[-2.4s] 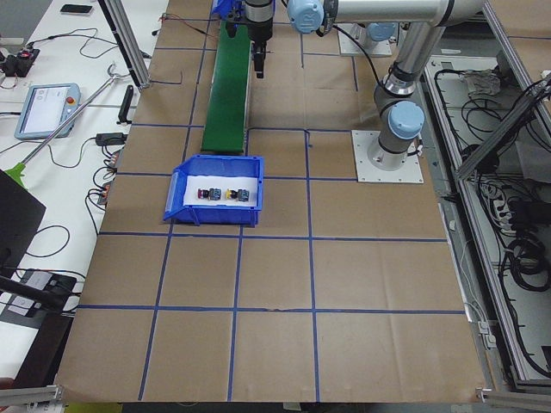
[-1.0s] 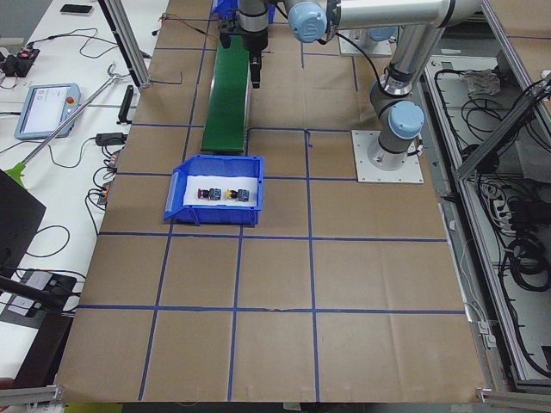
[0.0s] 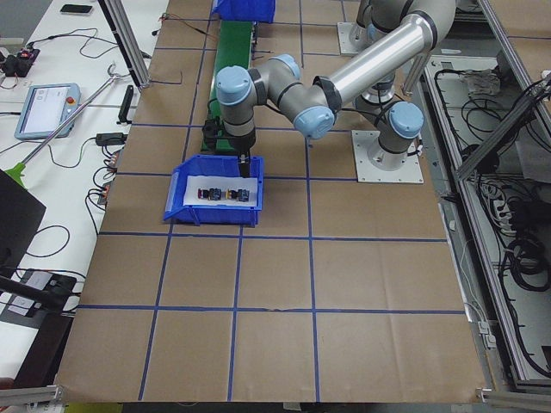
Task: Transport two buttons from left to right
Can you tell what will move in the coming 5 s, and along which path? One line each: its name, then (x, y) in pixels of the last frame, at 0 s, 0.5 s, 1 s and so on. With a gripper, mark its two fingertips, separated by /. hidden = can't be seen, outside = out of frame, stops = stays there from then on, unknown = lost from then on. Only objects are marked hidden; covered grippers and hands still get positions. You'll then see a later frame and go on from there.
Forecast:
yellow push button: (238, 194) (238, 194) (238, 194) (238, 195) (237, 195) (237, 195) (234, 188) (230, 175) (224, 146) (221, 124) (224, 121)
robot's left gripper: (247, 176)/(246, 152) (236, 193)/(237, 170) (233, 195)/(235, 173) (238, 202)/(239, 180) (238, 205)/(239, 184) (236, 202)/(237, 190) (233, 196)/(234, 187) (228, 180)/(229, 170) (221, 154)/(222, 145) (222, 123)/(221, 115) (224, 123)/(224, 116)

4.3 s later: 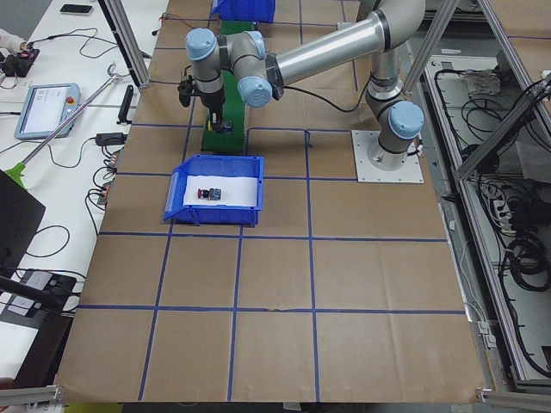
yellow push button: (220, 126) (223, 122) (225, 119) (226, 117) (227, 115) (228, 114) hidden hidden hidden hidden (230, 93)
robot's left gripper: (221, 132)/(221, 124) (223, 120)/(223, 113) (227, 127)/(227, 120) (224, 125)/(223, 111) (220, 105)/(219, 87) (214, 121)/(213, 102) (211, 168)/(213, 146) (207, 189)/(210, 166) (207, 199)/(210, 178) (210, 205)/(212, 184) (211, 204)/(212, 189)

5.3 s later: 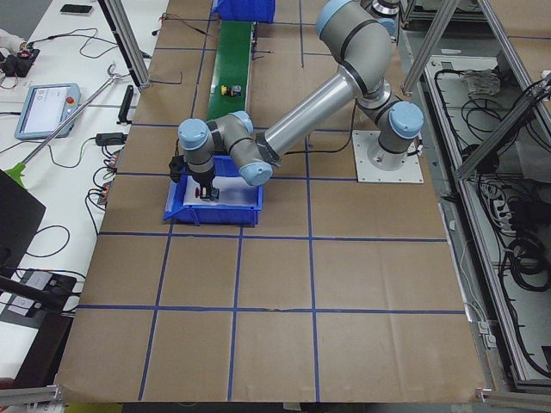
yellow push button: (231, 90) hidden hidden hidden (233, 77) hidden hidden hidden hidden hidden hidden
red push button: (208, 193) (211, 173) (212, 153) (211, 134) (213, 120) (219, 120) stops
robot's left gripper: (210, 199)/(211, 190) (213, 180)/(214, 170) (214, 160)/(214, 150) (212, 139)/(213, 130) (215, 120)/(216, 111) (225, 120)/(225, 112) (225, 128)/(225, 121) (221, 132)/(221, 124) (221, 132)/(221, 124) (221, 133)/(221, 117) (223, 120)/(223, 103)

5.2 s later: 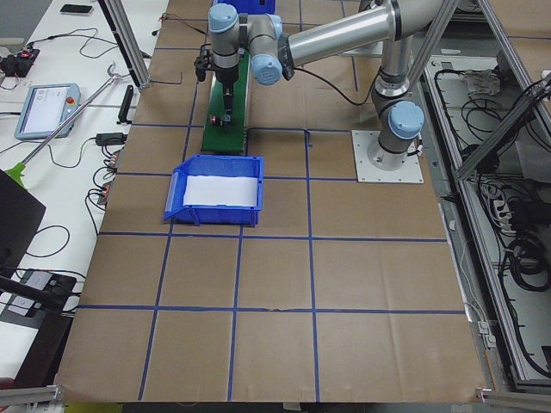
red push button: (220, 120) (221, 115) (222, 111) (222, 107) (223, 103) (223, 99) (224, 94) (224, 90) (225, 87) (225, 83) (226, 80)
robot's left gripper: (230, 114)/(230, 96) (255, 90)/(255, 72) (261, 84)/(261, 66) stops
robot's right gripper: (262, 6)/outside (236, 24)/(237, 13) (232, 34)/(234, 24) (234, 40)/(236, 31) (236, 47)/(238, 38) (235, 38)/(235, 33) (228, 2)/outside outside outside (258, 3)/outside (256, 4)/outside

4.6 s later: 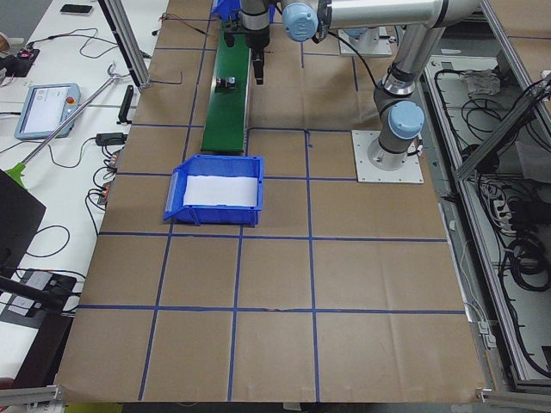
red push button: (226, 83) (226, 80) (226, 76) (226, 72) (227, 68) (227, 65) (228, 62) (228, 58) (229, 55) (229, 52) (230, 49)
robot's right gripper: (258, 4)/(257, 1) (254, 3)/outside outside outside outside outside outside (228, 4)/outside (236, 22)/(237, 10) (233, 31)/(234, 19) (233, 42)/(234, 30)

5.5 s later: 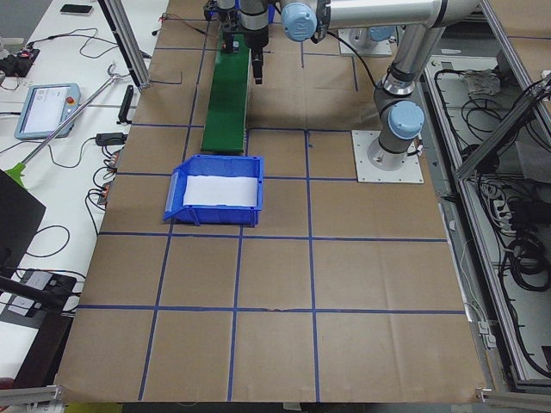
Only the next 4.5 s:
robot's right gripper: (231, 50)/(232, 38) (231, 50)/(232, 41) (232, 26)/(233, 20) outside outside outside (234, 2)/outside (238, 3)/outside outside outside

